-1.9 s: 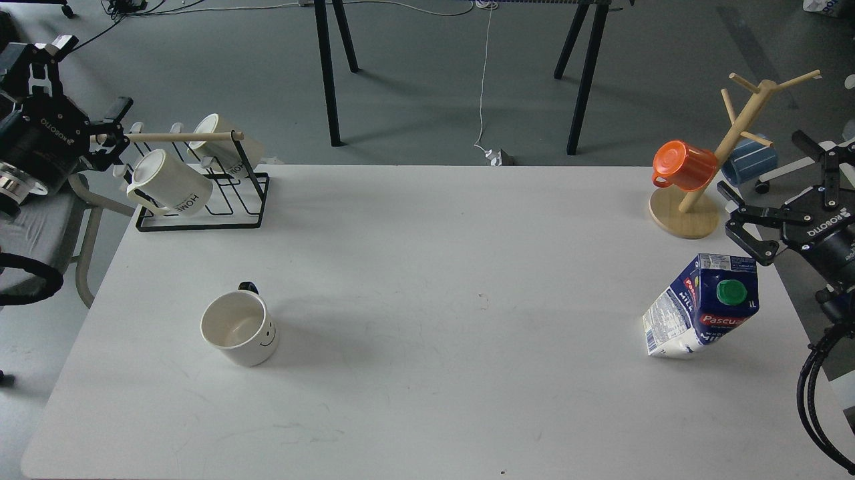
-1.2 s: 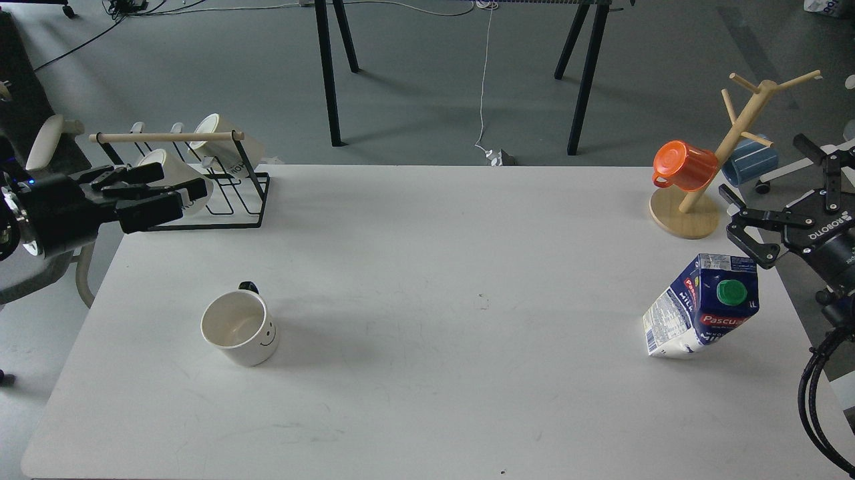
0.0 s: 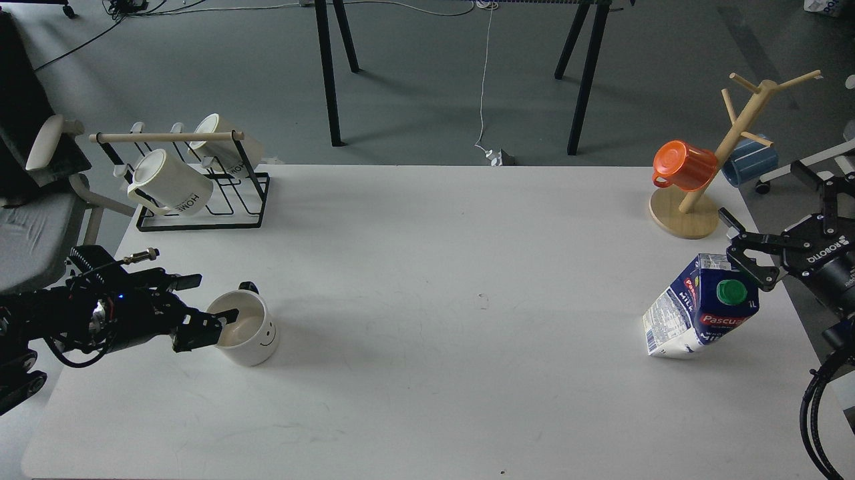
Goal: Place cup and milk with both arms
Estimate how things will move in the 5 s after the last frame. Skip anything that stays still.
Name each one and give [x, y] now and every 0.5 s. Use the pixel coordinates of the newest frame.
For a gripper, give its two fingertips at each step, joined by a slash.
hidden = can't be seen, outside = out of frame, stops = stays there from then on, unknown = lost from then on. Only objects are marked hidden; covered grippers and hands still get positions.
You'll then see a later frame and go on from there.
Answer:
white mug with black handle: [240, 325] [240, 325] [256, 321] [279, 314] [315, 280] [437, 283] [415, 309] [394, 326] stops
robot's left gripper: [233, 311]/[197, 280] [241, 313]/[213, 290] [239, 289]/[238, 289] [262, 283]/[262, 283] [301, 243]/[301, 243] [439, 250]/[438, 249] [410, 282]/[409, 281] [384, 299]/[368, 274] [379, 244]/[354, 225] [246, 50]/[271, 101] [206, 58]/[247, 111]
robot's right gripper: [789, 167]/[722, 210] [789, 170]/[722, 212] [788, 179]/[722, 221] [786, 189]/[721, 230] [784, 191]/[720, 232] [790, 199]/[726, 239] [794, 199]/[729, 238] [793, 203]/[728, 242] [791, 208]/[727, 247] outside/[825, 211] outside/[830, 381]

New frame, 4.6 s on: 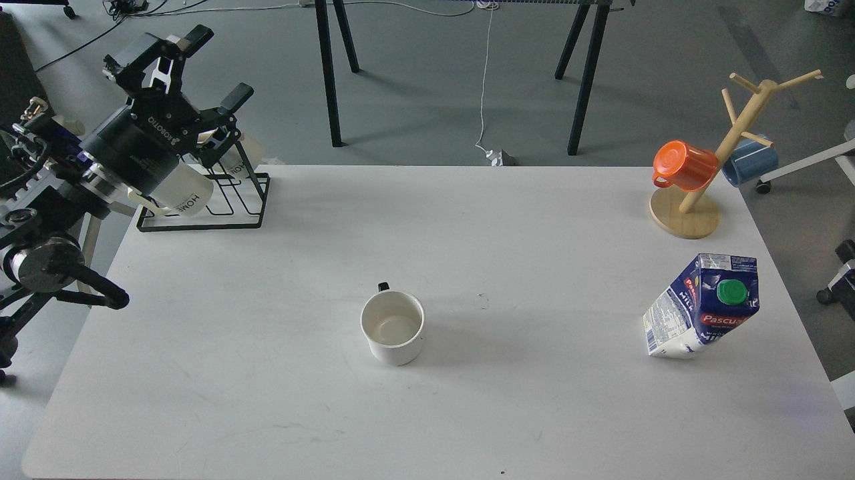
blue and white milk carton: [700, 305] [700, 305] [700, 305] [700, 305] [700, 305] [698, 304] [685, 292] [671, 280] [579, 272] [506, 281] [491, 298]
robot's left gripper: [211, 37]/[251, 92] [210, 59]/[251, 111] [220, 66]/[258, 118] [222, 77]/[259, 128] [231, 87]/[265, 137] [230, 89]/[263, 138] [227, 93]/[259, 142] [223, 98]/[255, 146] [239, 106]/[268, 153] stops
robot's right gripper: outside/[845, 245] [852, 396]/[787, 395] [751, 367]/[695, 376] [722, 348]/[667, 356] [728, 334]/[673, 340] [728, 320]/[673, 324] [710, 316]/[670, 319] [681, 291]/[663, 293] [585, 277]/[567, 281] [514, 285]/[495, 291] [500, 302]/[481, 309]

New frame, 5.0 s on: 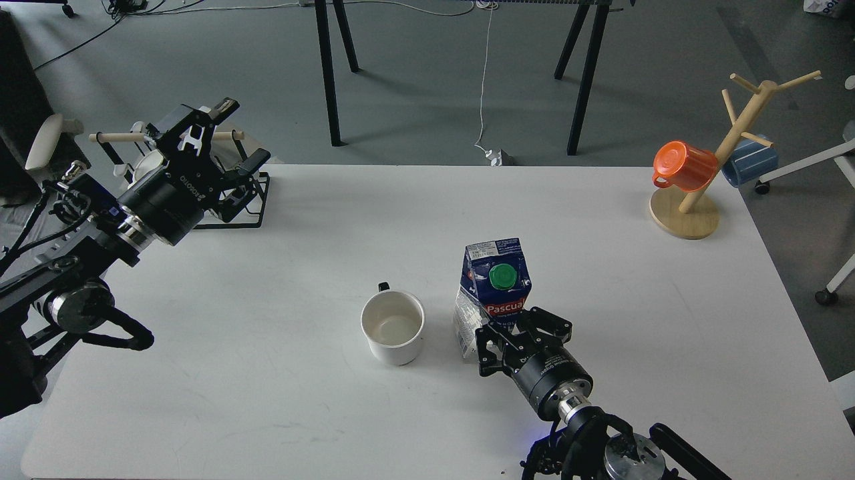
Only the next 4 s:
blue and white milk carton: [490, 299] [472, 302] [475, 309] stops
robot's right gripper: [499, 302]/[480, 309] [498, 300]/[457, 319] [505, 300]/[454, 323] [493, 308]/[442, 333] [508, 316]/[456, 342] [512, 321]/[460, 348] [524, 342]/[471, 370] [565, 357]/[511, 393] [729, 288]/[668, 328]

